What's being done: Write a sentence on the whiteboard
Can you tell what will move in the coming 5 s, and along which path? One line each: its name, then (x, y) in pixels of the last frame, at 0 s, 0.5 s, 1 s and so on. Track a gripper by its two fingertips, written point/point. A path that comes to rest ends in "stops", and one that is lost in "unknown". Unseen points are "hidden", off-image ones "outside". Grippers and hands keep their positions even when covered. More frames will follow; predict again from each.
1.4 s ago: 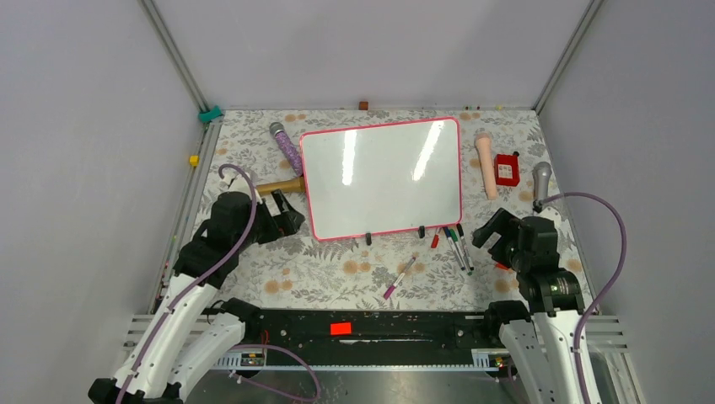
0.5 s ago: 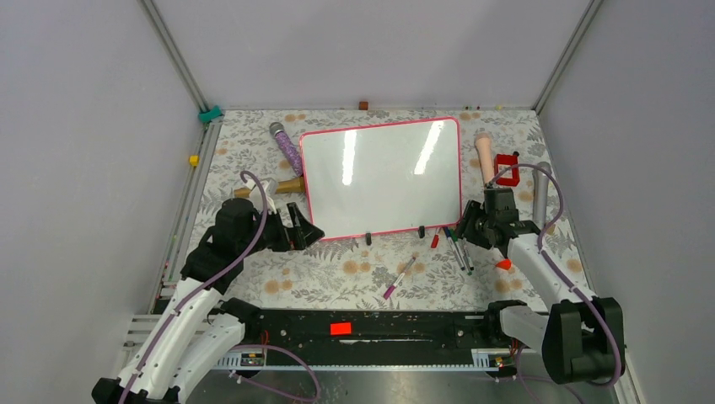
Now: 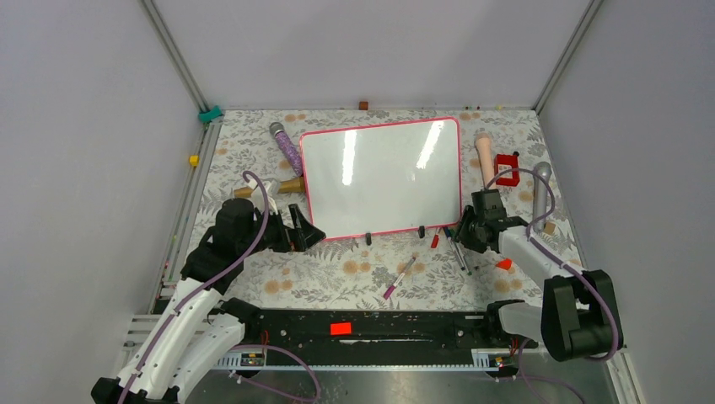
green-ink marker: (461, 252) (459, 250) (457, 249) (432, 245) (392, 220) (387, 229) (389, 230) (400, 205) (406, 186) (408, 186) (412, 205)
green marker cap: (455, 235) (456, 235) (457, 234) (431, 224) (384, 195) (377, 207) (375, 209) (382, 188) (383, 171) (381, 170) (301, 161)
black-capped marker: (469, 247) hidden hidden hidden hidden hidden hidden (494, 233) (494, 233) (494, 233) hidden
robot's left gripper: (300, 234)/(324, 234) (300, 233)/(324, 234) (299, 233)/(323, 233) (315, 232)/(336, 231) (358, 210)/(375, 201) (372, 208)/(381, 201) (383, 206)/(385, 205) (388, 183)/(389, 181) (388, 161)/(388, 159) (385, 161)/(385, 158) (295, 151)/(295, 149)
robot's right gripper: (454, 239)/(466, 244) (456, 240)/(461, 242) (460, 242)/(463, 244) (431, 232)/(433, 233) (386, 204)/(388, 203) (377, 215)/(379, 214) (378, 215)/(381, 214) (400, 189)/(415, 190) (397, 181)/(404, 188) (400, 182)/(401, 183) (414, 207)/(415, 208)

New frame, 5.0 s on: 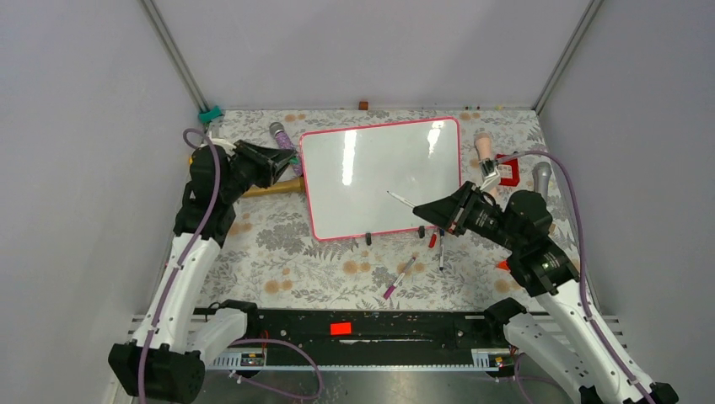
green-ink marker: (412, 206) (415, 206) (418, 206) (424, 208) (443, 220) (462, 231) (470, 240) (462, 247) (455, 252) (457, 242) (462, 242)
green marker cap: (294, 161) (293, 194) (291, 226) (290, 253) stops
robot's left gripper: (294, 154)/(295, 152) (291, 238)/(292, 236) (290, 251)/(293, 248) (282, 247)/(302, 231) (272, 231)/(300, 222) (270, 241)/(298, 236) (266, 245)/(293, 239) stops
robot's right gripper: (414, 208)/(415, 209) (416, 210)/(417, 211) (421, 211)/(422, 211) (410, 201)/(411, 201) (422, 189)/(424, 190) (455, 218)/(457, 218) (458, 243)/(460, 243) (449, 264)/(451, 265) (443, 244)/(445, 245) (448, 240)/(450, 240) (455, 240)/(457, 240)

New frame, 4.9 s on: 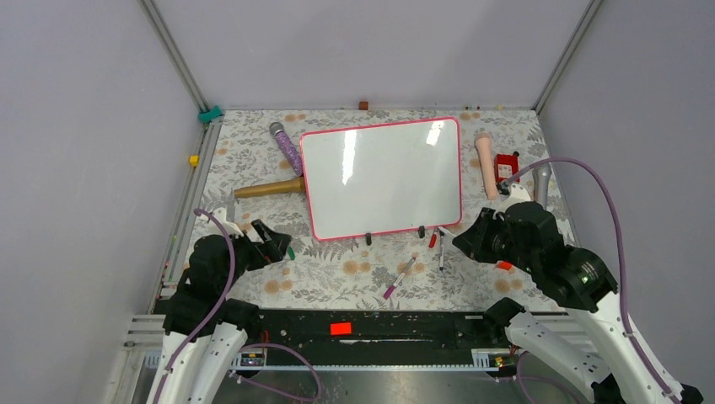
green-ink marker: (461, 242) (466, 242) (471, 241) (478, 240) (479, 237) (472, 230) (466, 229) (403, 196) (376, 171) (365, 165) (354, 161)
robot's left gripper: (262, 244)/(289, 236) (262, 244)/(289, 236) (263, 244)/(290, 236) (264, 245)/(291, 237) (269, 246)/(296, 240) (270, 246)/(296, 240) (267, 244)/(294, 238) (259, 223)/(290, 216) (281, 190)/(304, 184) (294, 177)/(314, 175) (306, 176)/(322, 178)
robot's right gripper: (455, 240)/(457, 240) (460, 243)/(462, 243) (465, 241)/(467, 241) (467, 236)/(469, 237) (463, 234)/(465, 235) (455, 222)/(457, 223) (450, 223)/(452, 224) (390, 191)/(392, 192) (363, 167)/(365, 167) (344, 165)/(346, 164) (339, 159)/(341, 158)

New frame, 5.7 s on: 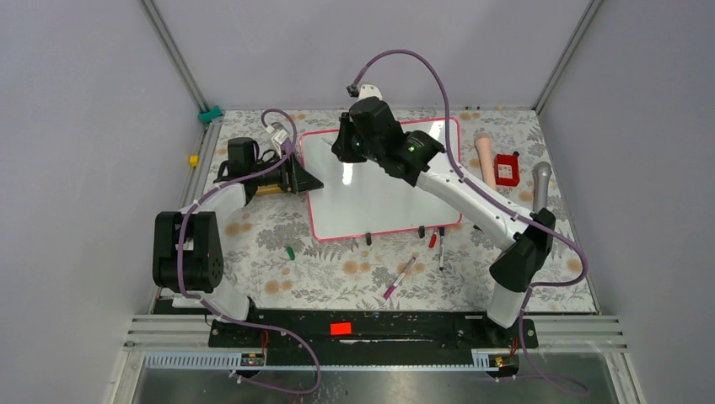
robot's right gripper: (335, 148)/(337, 148) (329, 145)/(331, 145) (329, 147)/(331, 147) (331, 148)/(333, 148) (332, 149)/(334, 149) (332, 149)/(334, 149) (321, 151)/(324, 150) (323, 157)/(325, 156) (326, 157)/(328, 156) (326, 155)/(329, 154) (328, 165)/(330, 164)

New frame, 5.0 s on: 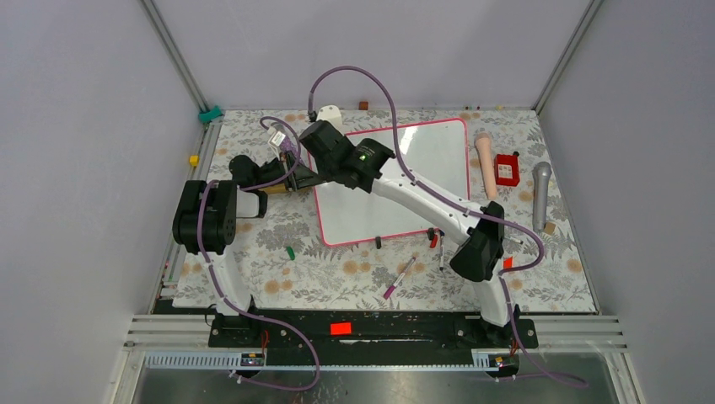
robot's right gripper: (328, 166)/(331, 166) (332, 172)/(334, 171) (325, 153)/(327, 153) (328, 157)/(330, 157) (329, 157)/(331, 157) (332, 157)/(334, 156) (334, 160)/(337, 159) (329, 165)/(331, 164) (343, 160)/(345, 159) (344, 153)/(346, 153) (342, 154)/(344, 154)

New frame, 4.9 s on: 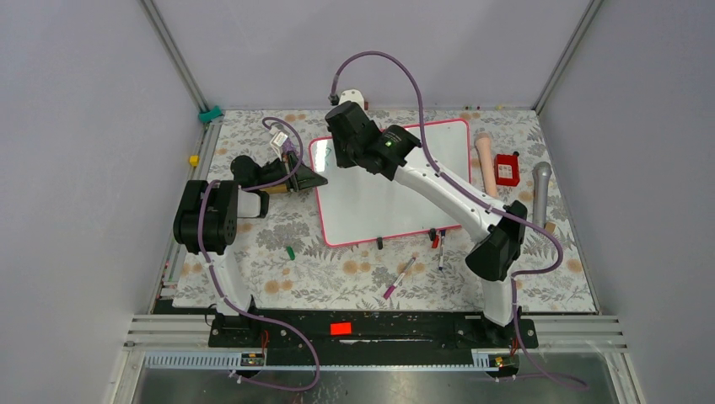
robot's right gripper: (342, 154)/(344, 154) (340, 159)/(342, 158) (343, 162)/(345, 162) (344, 153)/(346, 152) (342, 162)/(344, 162) (359, 158)/(362, 158) (357, 154)/(360, 154) (355, 153)/(357, 153) (354, 157)/(356, 156) (358, 160)/(360, 160) (357, 164)/(359, 164)

